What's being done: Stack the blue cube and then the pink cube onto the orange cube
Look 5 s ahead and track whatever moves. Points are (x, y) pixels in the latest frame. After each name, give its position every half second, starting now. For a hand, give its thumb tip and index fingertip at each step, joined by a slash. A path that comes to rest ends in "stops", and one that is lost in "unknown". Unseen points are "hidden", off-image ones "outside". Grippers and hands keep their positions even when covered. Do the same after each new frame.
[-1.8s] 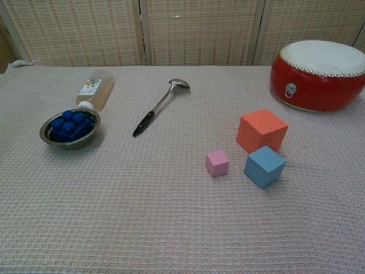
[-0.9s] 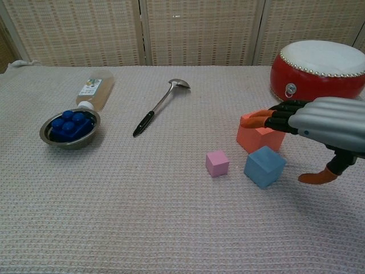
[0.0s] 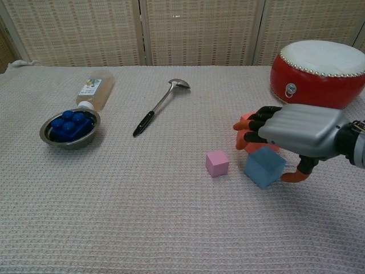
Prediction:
blue cube: (265, 166) (268, 168) (269, 147) (272, 115) (272, 104) (271, 107) (271, 109) (271, 111) (271, 111) (271, 111) hidden
silver robot hand with orange fingertips: (281, 178)/(238, 148) (281, 177)/(250, 156) (281, 156)/(254, 136) (282, 122)/(258, 103) (281, 109)/(260, 94) (280, 111)/(259, 96) (280, 113)/(258, 99) (279, 115)/(258, 101) (278, 114)/(241, 83) (266, 126)/(214, 86) (246, 159)/(203, 130)

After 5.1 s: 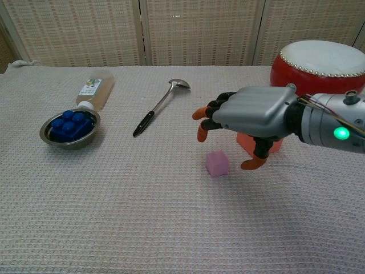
pink cube: (217, 163) (217, 163) (219, 163) (219, 155) (230, 115) (257, 87) (275, 87) (277, 91) stops
silver robot hand with orange fingertips: (242, 166)/(201, 140) (234, 168)/(210, 151) (231, 167)/(213, 152) (229, 159)/(214, 145) (241, 119)/(227, 103) (269, 89)/(252, 75) (287, 87)/(269, 75) (288, 92)/(270, 80) (289, 92)/(271, 80) (290, 93)/(271, 82) (291, 89)/(258, 68)

